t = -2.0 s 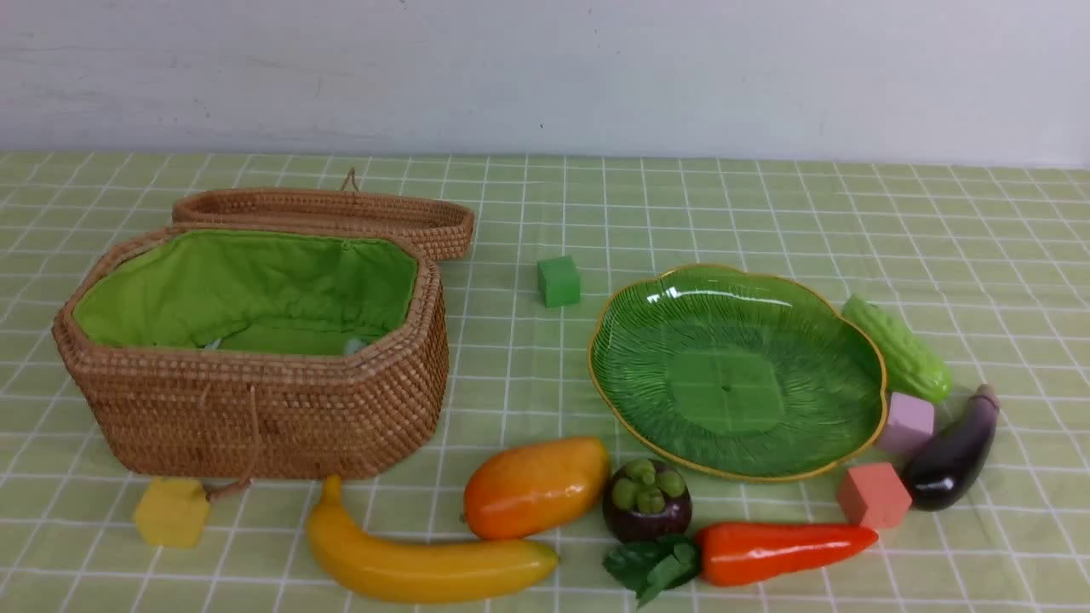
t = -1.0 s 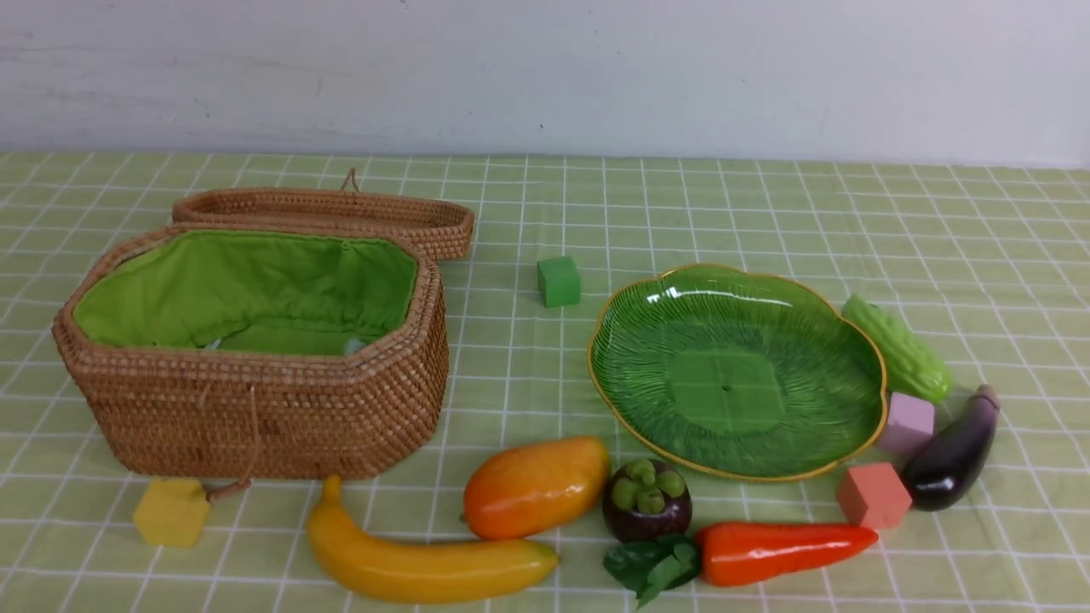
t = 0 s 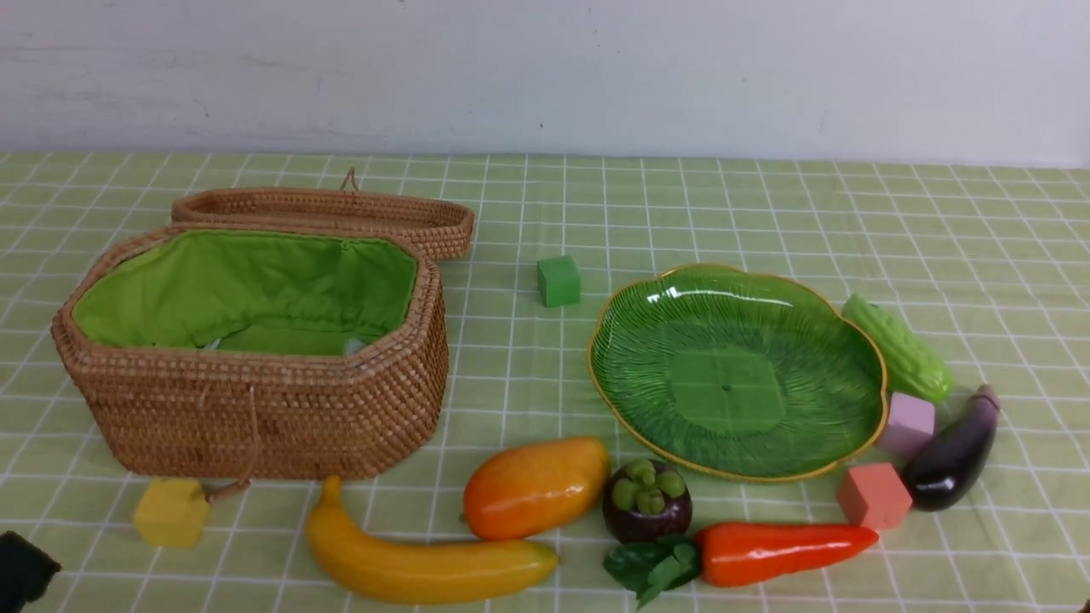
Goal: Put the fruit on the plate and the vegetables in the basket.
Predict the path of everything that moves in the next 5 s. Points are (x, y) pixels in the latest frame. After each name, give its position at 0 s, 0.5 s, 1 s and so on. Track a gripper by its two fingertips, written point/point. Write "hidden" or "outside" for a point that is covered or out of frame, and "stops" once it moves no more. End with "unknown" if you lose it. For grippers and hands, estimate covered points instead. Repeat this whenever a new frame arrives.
yellow banana: (422, 559) (422, 559) (418, 566) (412, 579) (405, 593) (563, 484) (721, 376) (738, 379) (719, 410) stops
robot's left gripper: (33, 561)/(33, 561) outside outside (425, 547)/outside (418, 596)/outside (425, 559)/outside (740, 359)/(765, 398) (787, 348)/(808, 381) (772, 319)/(826, 386) (687, 272)/(687, 272) (559, 416)/(593, 477)

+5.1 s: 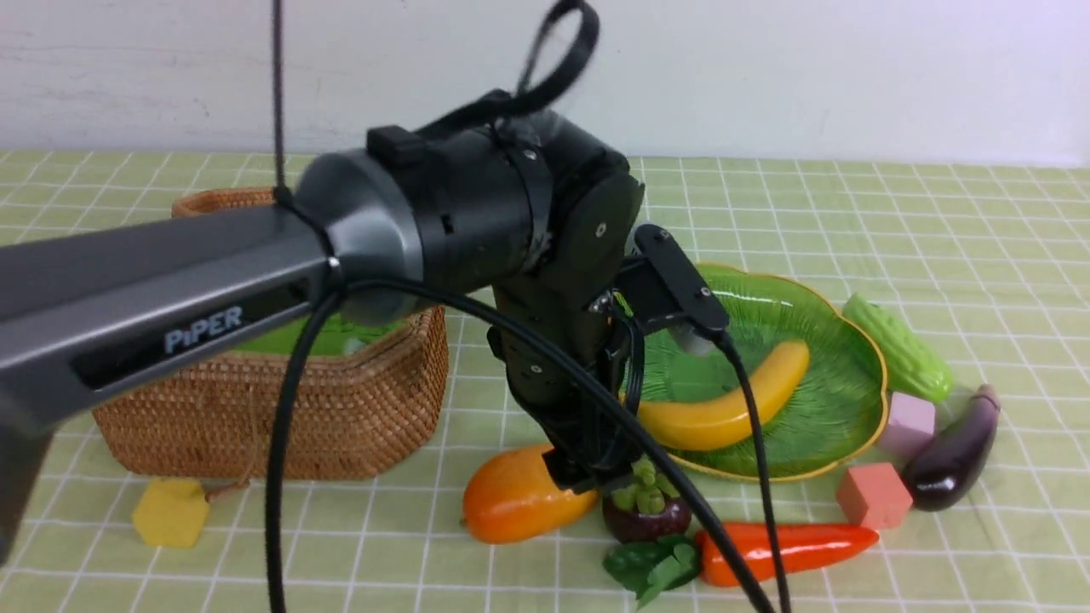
orange mango: (535, 487) (528, 471) (591, 387) (673, 286) (716, 318) (709, 317) (705, 338) stops
robot's left gripper: (551, 398)/(592, 479) (542, 419)/(566, 502) (512, 447)/(531, 519) (659, 258)/(707, 323) (726, 281)/(761, 345) (719, 246)/(769, 311) (647, 178)/(647, 178) (357, 452)/(357, 452) outside (104, 611)/(104, 611) outside
robot's right gripper: outside outside outside outside outside outside outside (1083, 596)/outside (893, 507)/(898, 497) (790, 582)/(787, 499) (761, 595)/(750, 510)

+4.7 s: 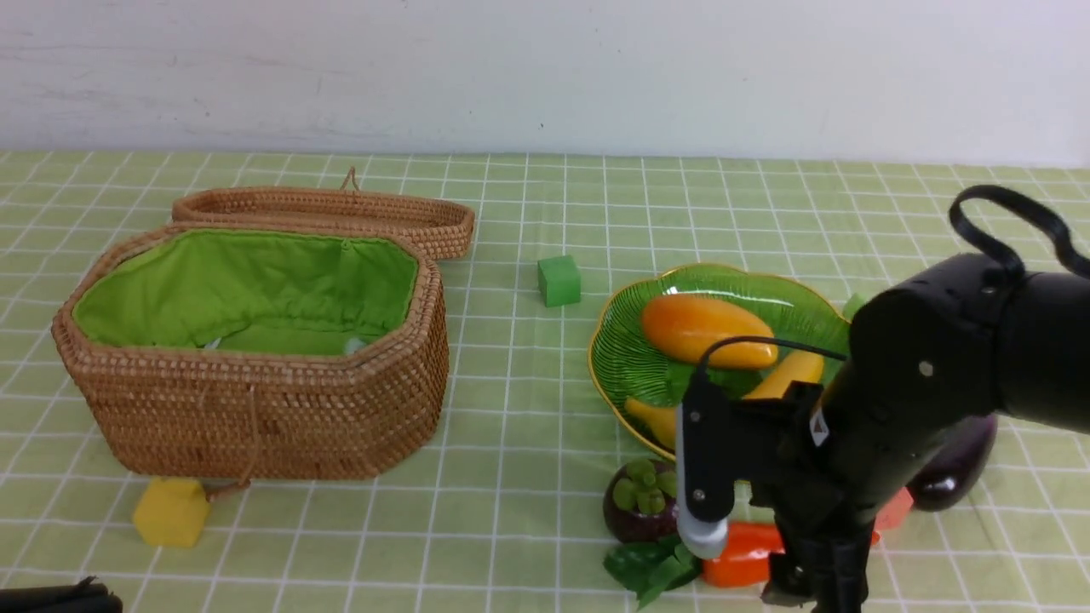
carrot with green leaves: (746, 555) (752, 561) (781, 590) (509, 404) (284, 219) (246, 230) (255, 322) (252, 352) stops
purple eggplant: (954, 453) (954, 453) (954, 453) (954, 453) (954, 453) (954, 453) (954, 453) (954, 453) (954, 453) (961, 463) (1010, 409)
robot's left gripper: outside outside outside outside outside outside outside (58, 475)/(58, 475) (60, 478)/(60, 478) (60, 478)/(60, 478) (72, 503)/(72, 503)
robot's right gripper: (776, 595)/(766, 506) (756, 602)/(745, 525) outside/(763, 566) (619, 524)/(629, 469) (237, 191)/(273, 143) (223, 246)/(267, 185) (321, 240)/(360, 177) (823, 222)/(823, 222) (997, 391)/(1057, 414) (937, 438)/(999, 467) (958, 433)/(1008, 450)

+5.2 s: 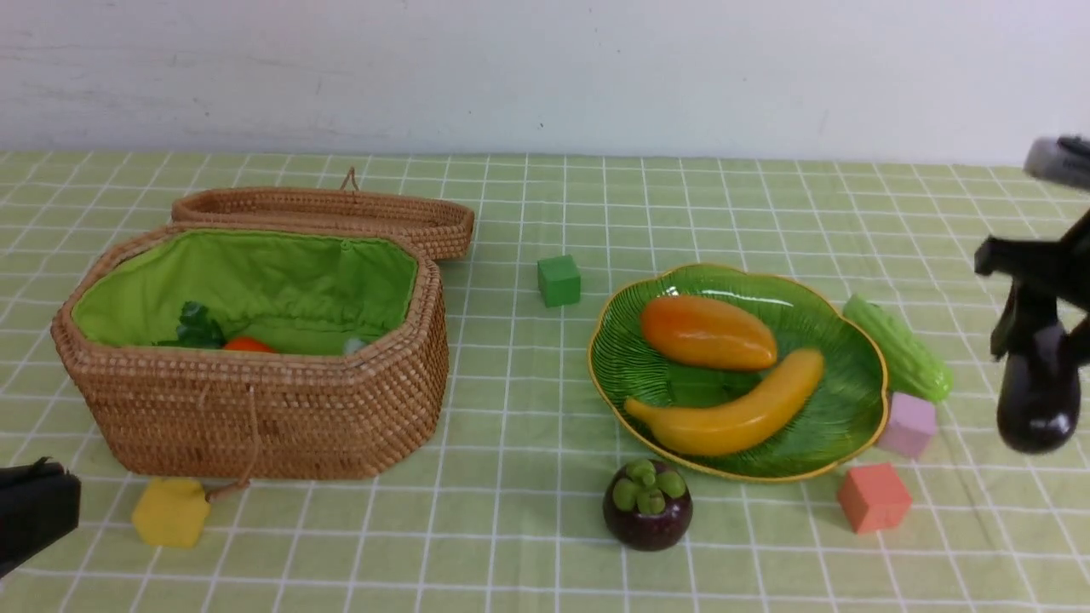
purple eggplant: (1039, 368) (574, 153) (293, 217) (302, 312) (298, 325) stops
light green bitter gourd: (898, 349) (898, 349) hidden (898, 349) (898, 349) (900, 349) (903, 348) (905, 347) (905, 346) (898, 304) (882, 189)
robot's left gripper: (63, 493)/(64, 493) outside outside outside (2, 507)/(3, 507) (37, 535)/(37, 536) (37, 524)/(38, 525) (37, 524)/(38, 524) (31, 517)/(32, 517) (38, 530)/(38, 531) (7, 495)/(7, 496)
robot's right gripper: (993, 340)/(1050, 356) (436, 78)/(484, 54) (234, 192)/(272, 151) (169, 239)/(238, 163) (699, 187)/(699, 187) (954, 311)/(985, 309) (894, 377)/(963, 369) (892, 386)/(952, 380) (892, 391)/(951, 383) (885, 388)/(933, 383) (862, 250)/(917, 246)

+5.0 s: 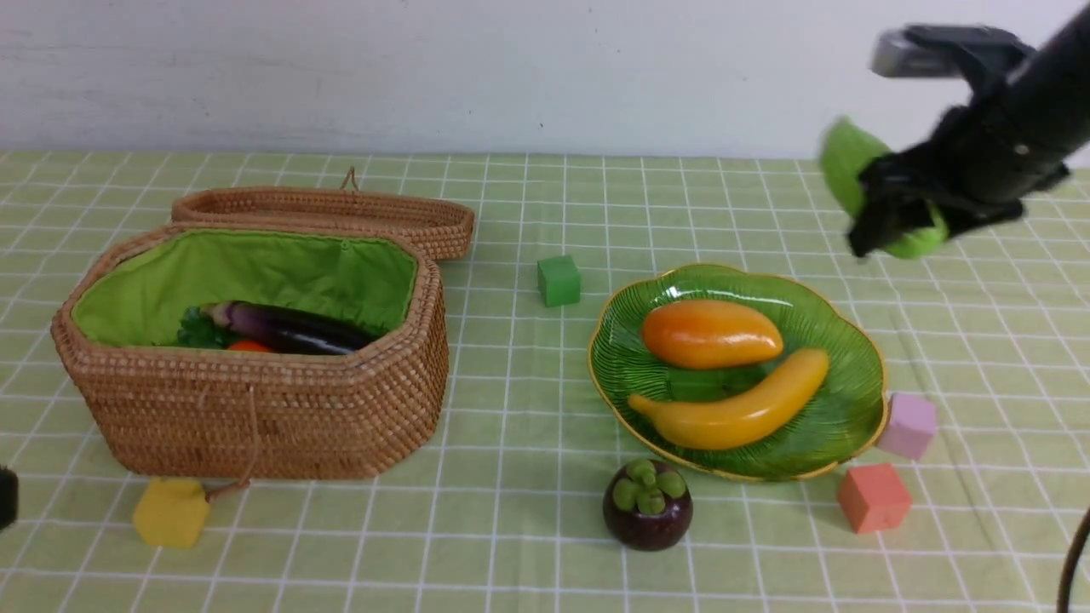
light green bitter gourd: (882, 189) (387, 148) (228, 201) hidden hidden hidden hidden hidden hidden hidden hidden
dark purple mangosteen: (647, 504) (647, 504) (647, 504) (647, 504) (647, 504) (648, 505) (650, 508) (645, 513) (633, 499) (716, 341) (706, 362)
robot's left gripper: (7, 495)/(7, 496) outside outside outside outside outside outside/(1, 569) outside outside (1, 566)/(2, 567) (4, 557)/(5, 558)
robot's right gripper: (862, 250)/(917, 246) (312, 239)/(364, 194) (243, 286)/(315, 213) (431, 307)/(463, 286) (658, 497)/(684, 488) (603, 481)/(698, 481) (607, 492)/(692, 497) (606, 499)/(688, 501) (592, 528)/(676, 520) (699, 291)/(776, 291) (690, 317)/(774, 310)

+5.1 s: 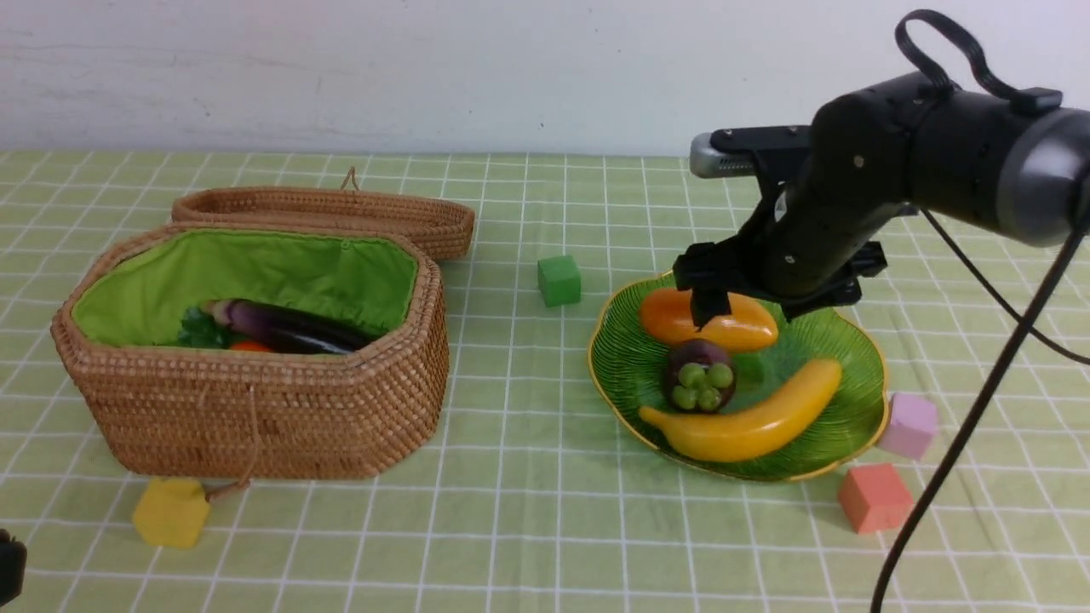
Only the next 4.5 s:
dark purple mangosteen: (698, 376) (674, 373) (665, 365) stops
robot's left gripper: (4, 557)/(5, 558) outside outside outside outside outside outside outside (47, 608)/(47, 608) outside
robot's right gripper: (699, 312)/(781, 305) (901, 246)/(929, 242) outside outside outside outside outside stops

